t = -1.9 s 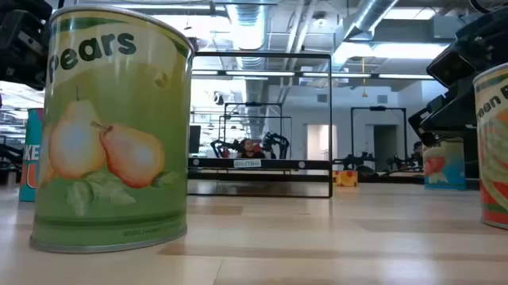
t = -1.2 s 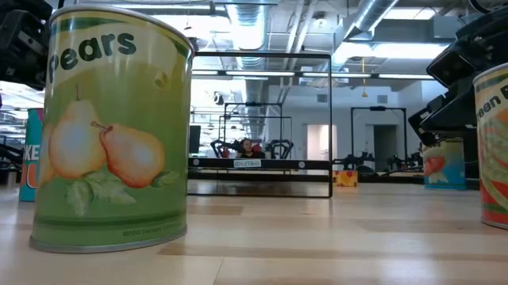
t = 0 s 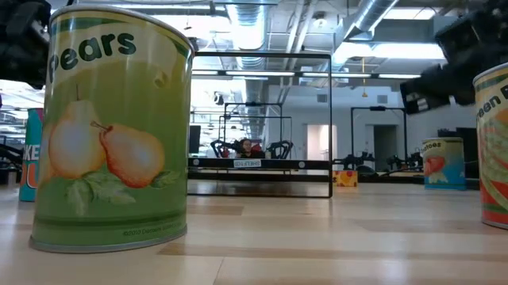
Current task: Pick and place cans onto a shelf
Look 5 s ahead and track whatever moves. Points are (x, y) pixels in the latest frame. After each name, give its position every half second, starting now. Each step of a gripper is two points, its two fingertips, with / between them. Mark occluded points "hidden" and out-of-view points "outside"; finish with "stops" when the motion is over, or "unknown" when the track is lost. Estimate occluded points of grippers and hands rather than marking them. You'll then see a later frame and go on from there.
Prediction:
robot's left gripper: (132, 83)/(129, 78) (143, 72)/(143, 67) (136, 43)/(136, 38) (138, 15)/(140, 13) (145, 83)/(148, 82) (137, 134)/(146, 133) (127, 150)/(138, 151) (129, 152)/(138, 152) (124, 157)/(133, 159) (125, 164)/(126, 165) (162, 127)/(162, 127)
robot's right gripper: (420, 73)/(408, 80) outside/(387, 4) (347, 5)/(347, 13) (340, 40)/(343, 44) (350, 63)/(354, 66) (356, 76)/(360, 79) stops

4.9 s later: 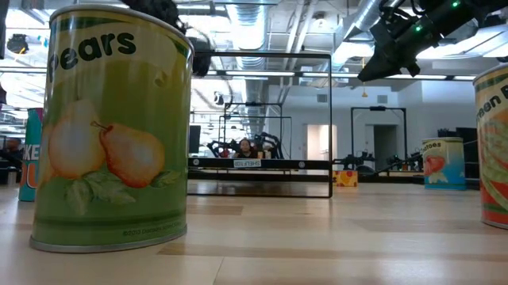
spicy black beans can: hidden (206, 123) (221, 137) (218, 141) stops
robot's left gripper: (149, 137)/(149, 137) (208, 110)/(208, 110) (225, 122)/(225, 122) (221, 130)/(221, 130) (234, 118)/(236, 115) (219, 86)/(220, 86) (177, 96)/(178, 96) (175, 106)/(179, 105) (183, 104)/(187, 103) (187, 113)/(190, 111) (189, 112)/(192, 109)
robot's right gripper: (357, 77)/(361, 79) (364, 85)/(368, 87) (363, 85)/(367, 87) (365, 87)/(369, 89) (366, 89)/(370, 91) (352, 76)/(356, 77) (343, 76)/(348, 77) (381, 88)/(387, 88) (408, 101)/(414, 100) (419, 123)/(427, 121) (422, 137)/(439, 134)

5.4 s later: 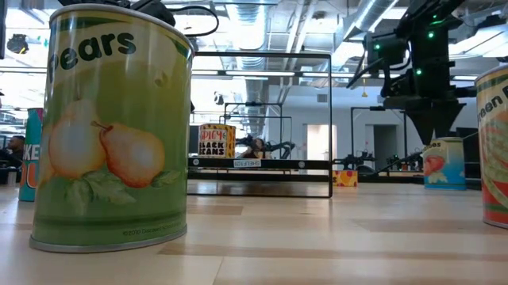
blue tomatoes can: (444, 163) (429, 159) (388, 135) (315, 95) (282, 102) (272, 129) (274, 136) (275, 138) (274, 140) (270, 141) (264, 141)
robot's left gripper: (189, 112)/(192, 109) (189, 112)/(192, 110) (189, 112)/(192, 109) (189, 111)/(193, 109) (182, 117)/(185, 115) (178, 121)/(180, 119) stops
robot's right gripper: (425, 145)/(440, 142) (430, 143)/(432, 143) (372, 103)/(373, 103) (314, 73)/(315, 73) (280, 81)/(280, 81) (272, 108)/(272, 108) (273, 114)/(273, 114) (271, 119)/(271, 120) (269, 118)/(272, 118) (290, 105)/(293, 106) (289, 127)/(291, 128)

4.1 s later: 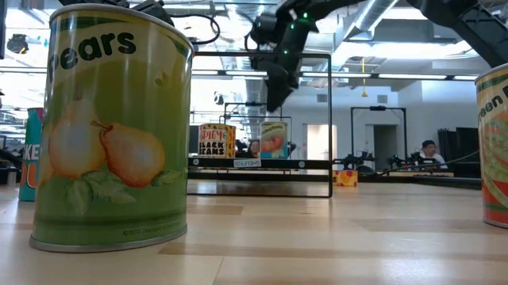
blue tomatoes can: (274, 141) (269, 141) (263, 141) (258, 141) (258, 141) (258, 141) (258, 141) (248, 141) (241, 141) stops
robot's right gripper: (267, 110)/(270, 111) (293, 114)/(296, 115) (287, 127)/(289, 127) (273, 121)/(275, 122) (278, 123)/(281, 123) (266, 119)/(269, 119) (282, 131)/(286, 131) (264, 130)/(268, 131) (263, 127)/(268, 128) (241, 123)/(245, 126) (243, 123)/(247, 125)

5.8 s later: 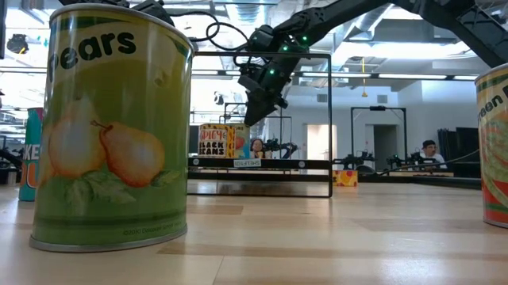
orange green beans can: (500, 146) (500, 146) (500, 146) (500, 146) (500, 146) (498, 141) (496, 137) (498, 142) (497, 140) (479, 119) (435, 66)
robot's right gripper: (245, 123)/(250, 125) (280, 99)/(284, 102) (343, 57)/(348, 61) (447, 35)/(445, 46) (503, 19)/(491, 41) outside (502, 50)/(494, 69) (502, 49)/(489, 68) outside outside (428, 41)/(428, 41)

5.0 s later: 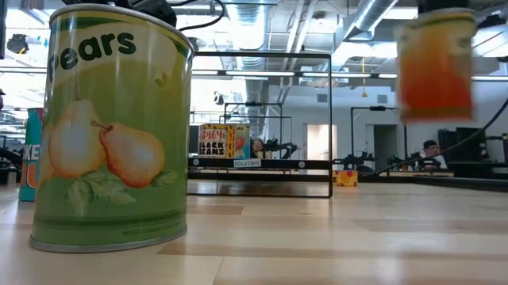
orange green beans can: (435, 66) (341, 90) (290, 119) (280, 130) (273, 136) (270, 140) stops
robot's right gripper: (428, 41)/(428, 41) (345, 69)/(345, 69) (298, 103)/(298, 103) (294, 115)/(294, 115) (281, 122)/(281, 122) (280, 124)/(282, 124) (278, 114)/(281, 116) (288, 107)/(291, 108) (285, 121)/(288, 122) (280, 118)/(283, 119) (276, 126)/(278, 128)

